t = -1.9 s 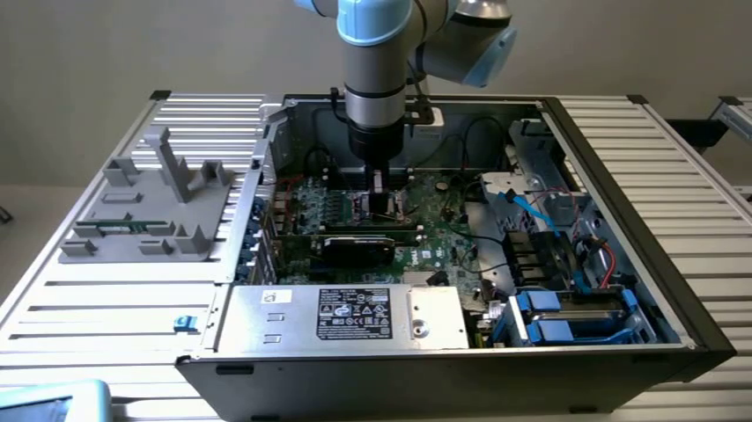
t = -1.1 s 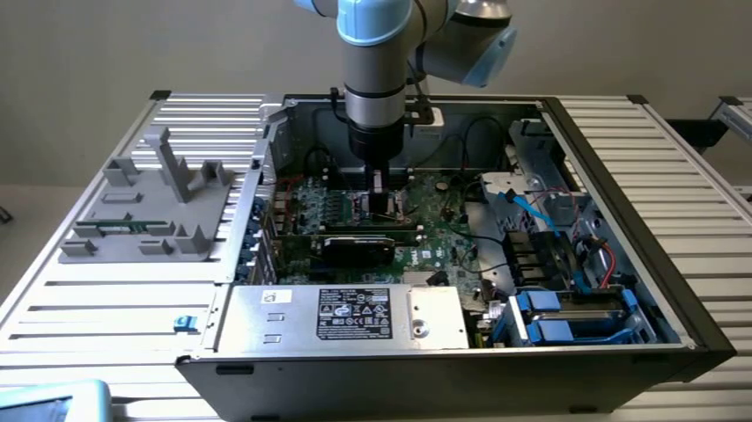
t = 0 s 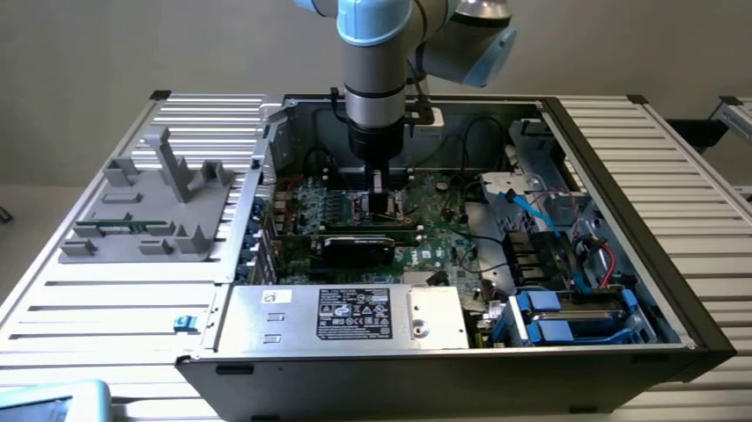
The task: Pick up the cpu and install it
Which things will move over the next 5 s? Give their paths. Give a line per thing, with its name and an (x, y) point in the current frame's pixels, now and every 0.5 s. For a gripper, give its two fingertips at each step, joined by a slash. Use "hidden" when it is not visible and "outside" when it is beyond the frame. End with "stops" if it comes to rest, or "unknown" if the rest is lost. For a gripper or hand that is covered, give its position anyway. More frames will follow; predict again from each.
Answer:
gripper: (378, 217)/(376, 197) (378, 217)/(377, 197) (378, 217)/(377, 197) (378, 217)/(376, 196) (378, 219)/(376, 194) (379, 216)/(378, 192) (380, 210)/(379, 186) (381, 203)/(380, 179) (382, 194)/(381, 170) (383, 186)/(382, 162) (385, 184)/(383, 159)

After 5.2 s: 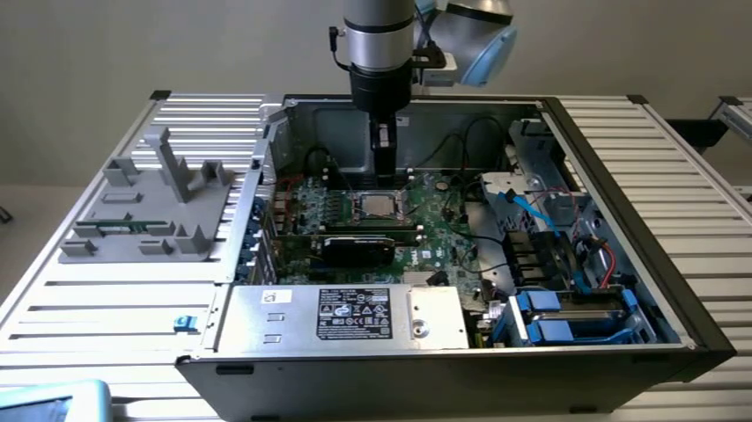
gripper: (385, 184)/(383, 159) (385, 184)/(383, 159) (385, 184)/(383, 159) (385, 183)/(383, 162) (384, 179)/(384, 167) (384, 174)/(384, 172) (391, 173)/(391, 173) (403, 173)/(403, 172) (414, 173)/(414, 172) (426, 173)/(426, 172) (438, 173)/(438, 172)

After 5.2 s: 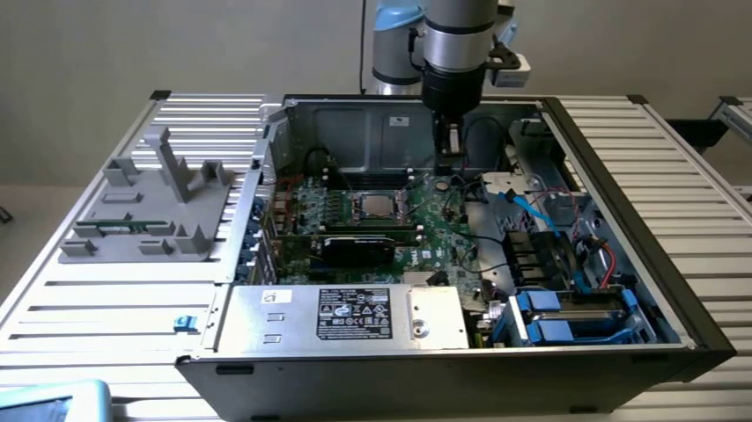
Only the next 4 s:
gripper: (442, 173)/(441, 172) (448, 175)/(448, 175) (449, 180)/(449, 179) (449, 184)/(449, 183) (445, 187)/(445, 186) (436, 186)/(435, 186) (427, 185)/(427, 184) (420, 183)/(420, 182) (411, 181)/(411, 180)

